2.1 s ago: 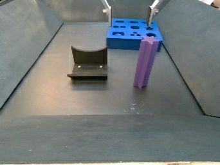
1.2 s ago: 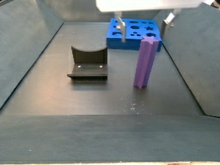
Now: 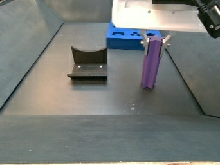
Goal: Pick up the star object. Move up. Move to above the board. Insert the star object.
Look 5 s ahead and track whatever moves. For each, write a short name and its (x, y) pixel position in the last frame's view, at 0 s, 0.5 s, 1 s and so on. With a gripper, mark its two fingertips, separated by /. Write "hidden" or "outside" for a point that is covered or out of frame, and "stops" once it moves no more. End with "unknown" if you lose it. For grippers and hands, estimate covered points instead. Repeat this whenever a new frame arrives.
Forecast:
purple star peg: (152, 62) (153, 61) (154, 53) (156, 40) (154, 24) (153, 5) (144, 2) (133, 2) (129, 1) hidden hidden
gripper: (146, 54)/(160, 55) (147, 52)/(161, 53) (146, 50)/(161, 51) (151, 32)/(167, 34) (146, 9)/(163, 10) outside outside outside outside outside outside

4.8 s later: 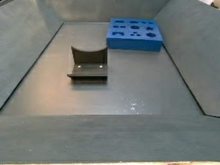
purple star peg: hidden hidden hidden (148, 4) (149, 9) (150, 12) (154, 14) (149, 13) (157, 14) (156, 15) (155, 15)
blue shape board: (134, 33) (134, 33) (134, 33) (134, 33) (134, 33) (134, 33) (138, 35) stops
gripper: outside outside outside outside outside (145, 1)/outside (150, 3)/(159, 2) (145, 3)/(154, 2) (153, 3)/(163, 2) (149, 4)/(158, 2) (150, 6)/(160, 5)

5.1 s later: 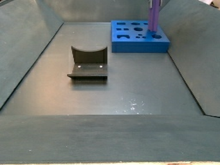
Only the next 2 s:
purple star peg: (154, 15) (148, 15) (143, 16) (140, 17) (140, 17)
blue shape board: (139, 36) (133, 36) (128, 36) (123, 37) (123, 37)
gripper: (150, 6)/(160, 5) (143, 5)/(153, 4) (139, 8)/(148, 7) (133, 11)/(143, 10) (135, 12)/(144, 11)

